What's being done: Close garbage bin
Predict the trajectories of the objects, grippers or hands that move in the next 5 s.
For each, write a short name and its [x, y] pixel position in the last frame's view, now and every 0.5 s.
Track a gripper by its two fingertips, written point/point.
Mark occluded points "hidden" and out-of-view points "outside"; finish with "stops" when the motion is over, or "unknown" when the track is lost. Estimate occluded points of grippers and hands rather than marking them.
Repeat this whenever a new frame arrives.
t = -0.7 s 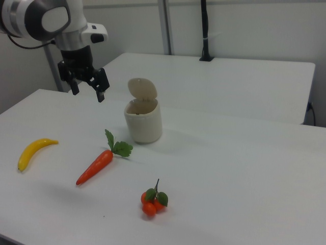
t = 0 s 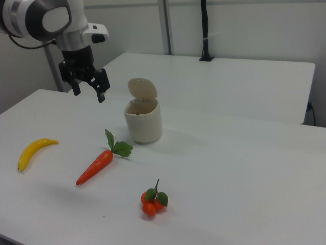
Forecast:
gripper: [103, 101]/[80, 95] [99, 103]/[88, 100] [94, 101]/[94, 101] [99, 95]/[98, 95] [114, 81]/[114, 81] [135, 70]/[135, 70] [149, 63]/[149, 63] [146, 70]/[146, 70] [147, 74]/[147, 74] [145, 82]/[144, 82] [141, 90]/[140, 90]

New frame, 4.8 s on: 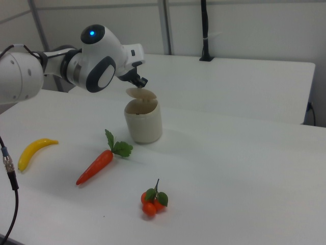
cream garbage bin lid: [141, 94] [141, 99] [141, 104] stops
gripper: [142, 87]/[142, 87] [140, 99]/[140, 99] [140, 107]/[140, 107] [140, 111]/[140, 111] [141, 109]/[140, 109] [129, 102]/[127, 102] [118, 98]/[103, 91] [95, 93]/[75, 84] [95, 91]/[75, 83] [97, 92]/[74, 86] [96, 93]/[73, 87]

